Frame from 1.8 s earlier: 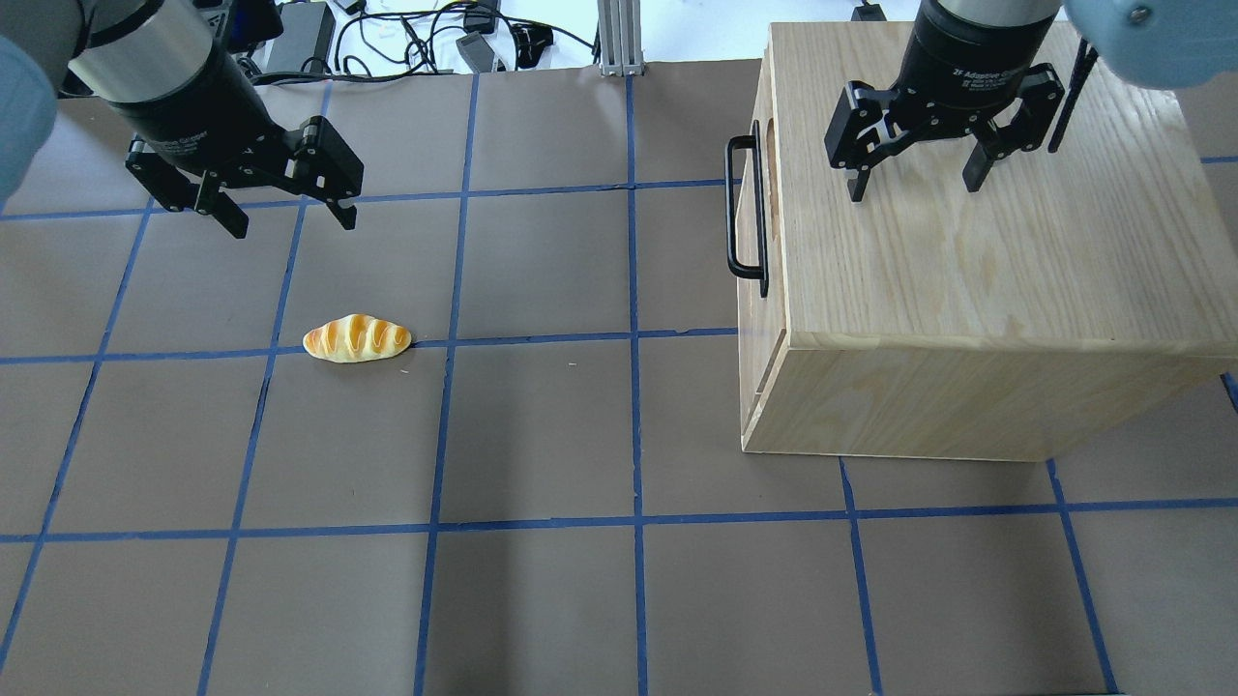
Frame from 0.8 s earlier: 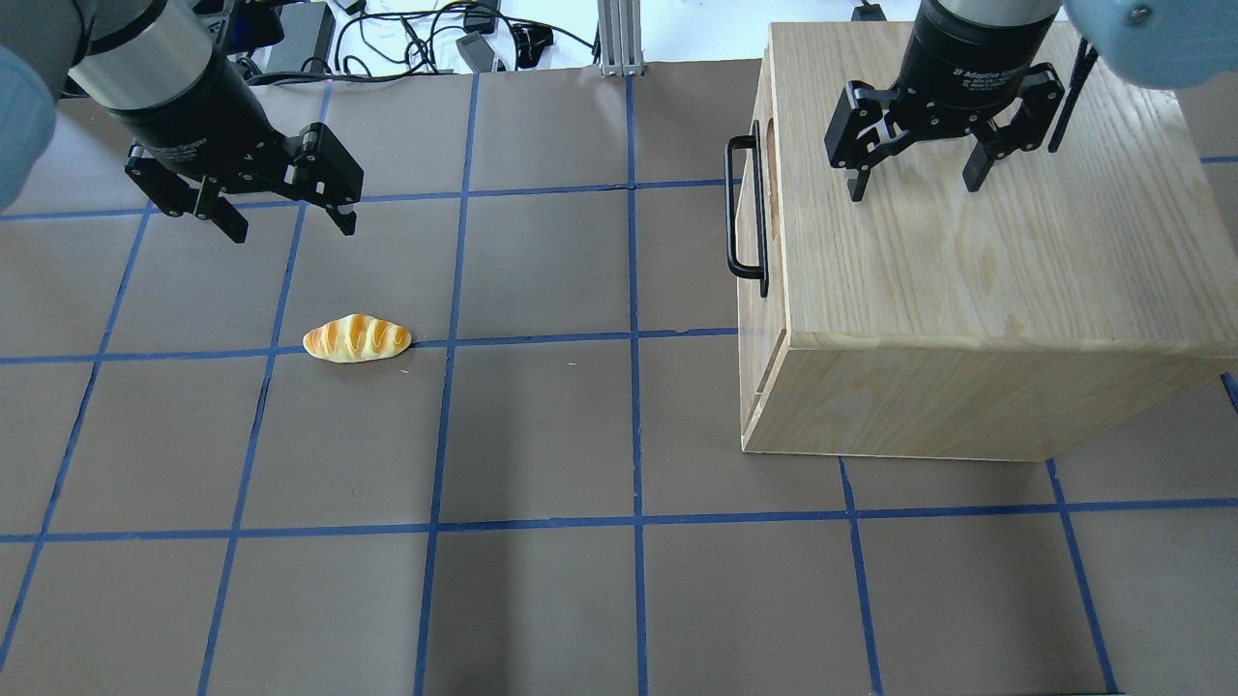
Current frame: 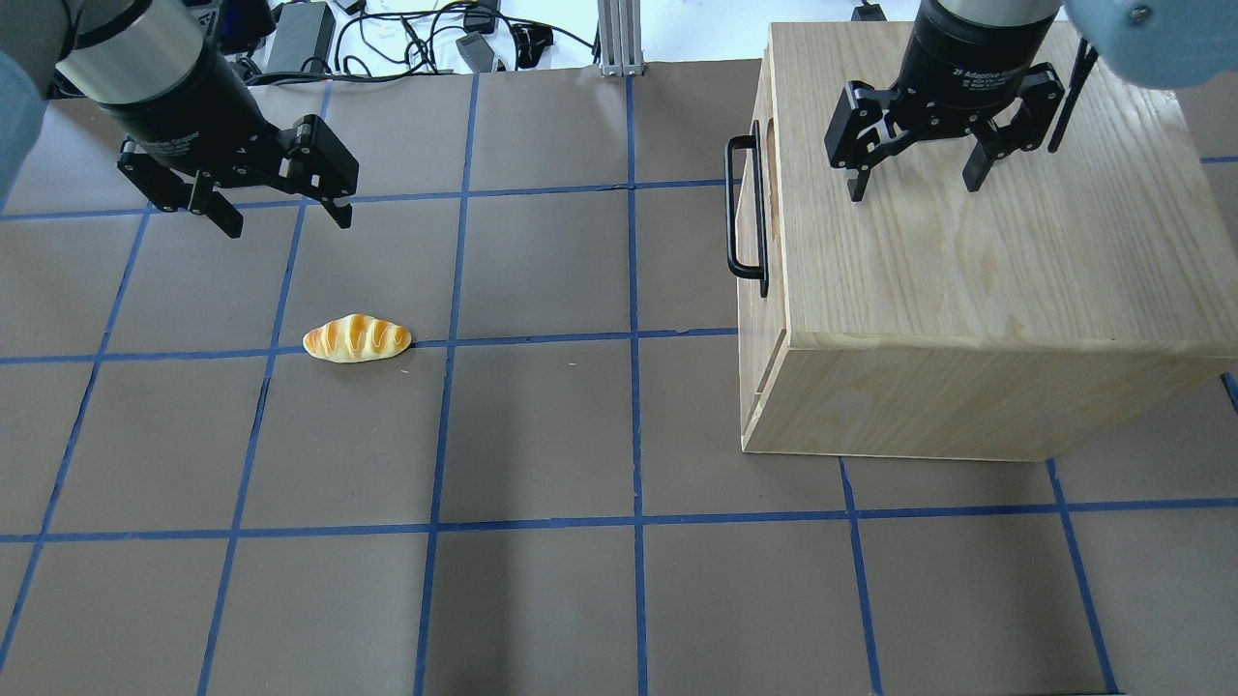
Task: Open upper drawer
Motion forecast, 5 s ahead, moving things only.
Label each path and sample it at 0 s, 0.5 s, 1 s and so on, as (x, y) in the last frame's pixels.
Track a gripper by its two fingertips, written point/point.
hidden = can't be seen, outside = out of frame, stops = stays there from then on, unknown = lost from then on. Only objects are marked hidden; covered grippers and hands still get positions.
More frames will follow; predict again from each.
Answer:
robot's left gripper: (244, 228)/(344, 220) (237, 225)/(338, 215) (237, 230)/(339, 221) (237, 234)/(339, 225) (233, 232)/(335, 225) (233, 227)/(335, 218) (291, 217)/(390, 205) (435, 203)/(524, 183) (547, 212)/(632, 188) (601, 228)/(682, 203) (638, 231)/(719, 208)

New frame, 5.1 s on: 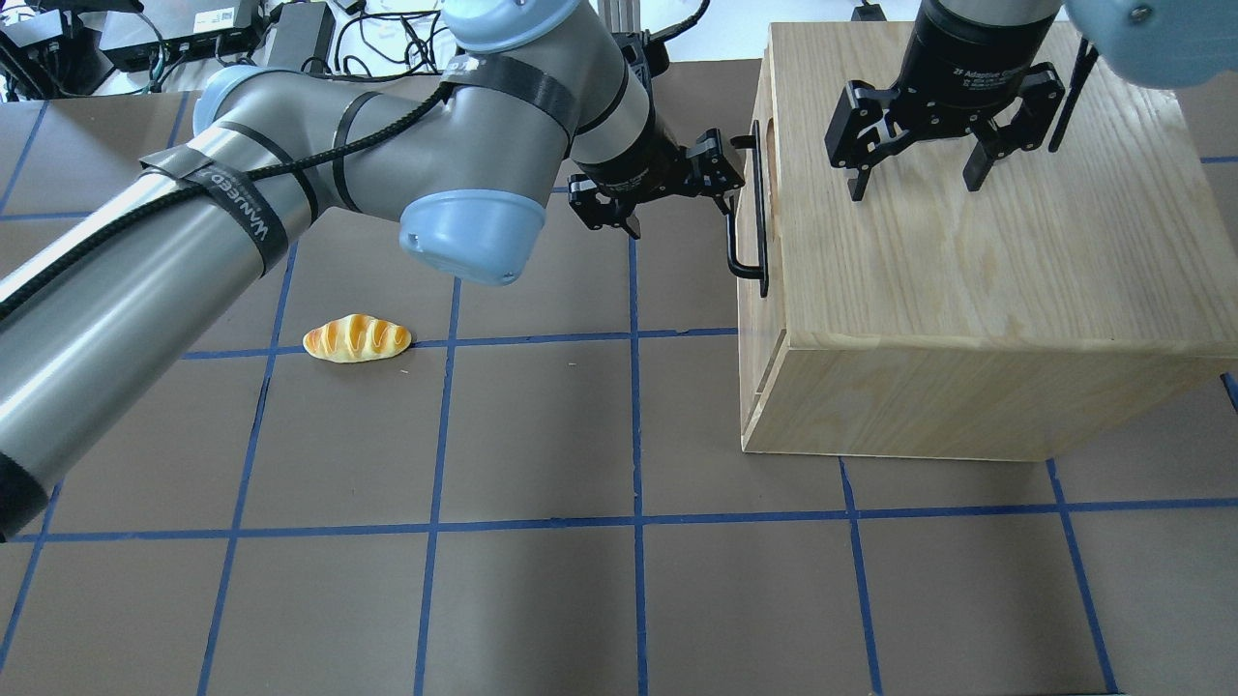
wooden drawer with black handle: (928, 217) (928, 217) (928, 217) (928, 217) (927, 217) (921, 217) (912, 217) (902, 217) (889, 217) (869, 217) (849, 217)
robot's left gripper: (640, 230)/(721, 208) (653, 235)/(735, 213) (656, 238)/(737, 218) (657, 242)/(737, 222) (657, 243)/(736, 224) (653, 240)/(733, 221) (644, 236)/(724, 218) (633, 227)/(714, 209) (617, 217)/(696, 199) (599, 217)/(678, 202) (577, 212)/(656, 197)

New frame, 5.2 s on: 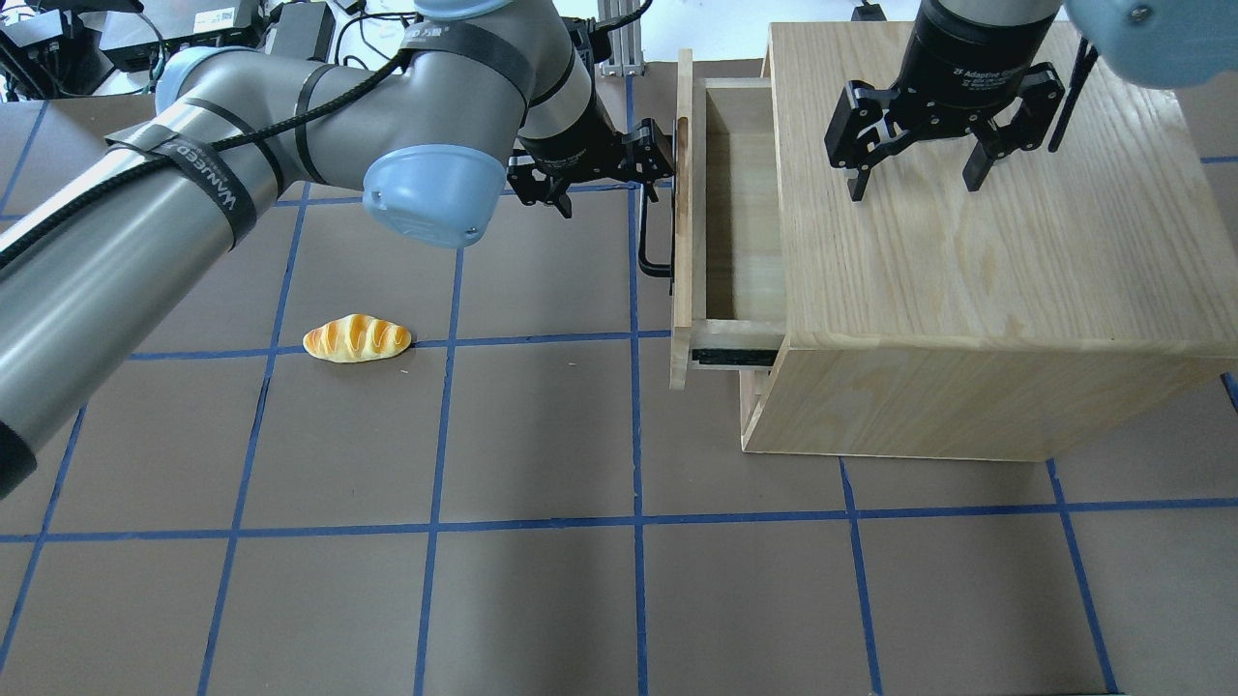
wooden drawer with black handle: (841, 217) (827, 217) (813, 217) (797, 217) (781, 217) (765, 217) (750, 217) (735, 217) stops
robot's left gripper: (571, 209)/(650, 195) (558, 204)/(637, 192) (544, 200)/(622, 189) (531, 194)/(609, 185) (517, 192)/(594, 185) (497, 189)/(573, 184) (481, 186)/(557, 181) (473, 183)/(550, 178) (441, 179)/(522, 174) (373, 156)/(464, 148) (270, 164)/(364, 148)

